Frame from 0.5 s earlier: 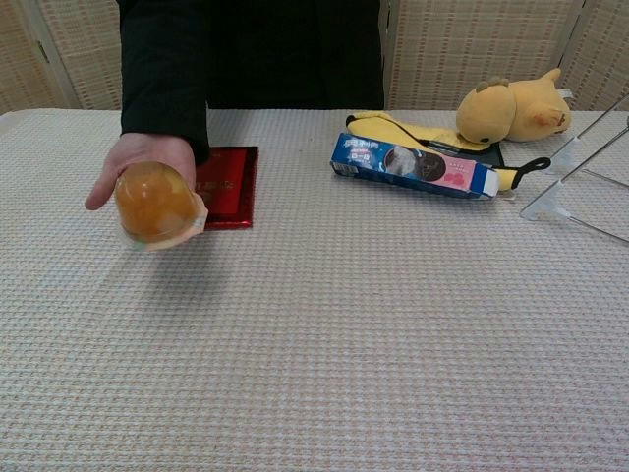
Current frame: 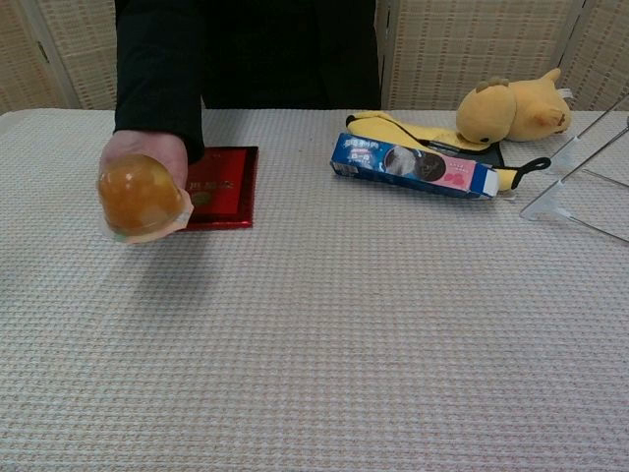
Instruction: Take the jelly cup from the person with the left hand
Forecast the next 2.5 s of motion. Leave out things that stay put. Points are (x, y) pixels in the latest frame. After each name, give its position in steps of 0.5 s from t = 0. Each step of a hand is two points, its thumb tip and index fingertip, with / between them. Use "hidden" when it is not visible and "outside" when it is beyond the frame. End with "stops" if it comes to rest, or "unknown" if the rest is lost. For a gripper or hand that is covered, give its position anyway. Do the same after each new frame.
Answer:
orange jelly cup: (143, 199) (152, 198) (156, 193) (159, 183) (120, 174) (54, 232)
left robot hand: outside (35, 242)/(118, 138) (107, 237)/(184, 148) (142, 220)/(188, 158) (106, 215)/(150, 141) (40, 271)/(87, 201)
person's hand: (106, 197)/(124, 225) (114, 195)/(136, 225) (117, 191)/(139, 223) (122, 190)/(144, 216) (139, 188)/(155, 215) (142, 188)/(159, 212)

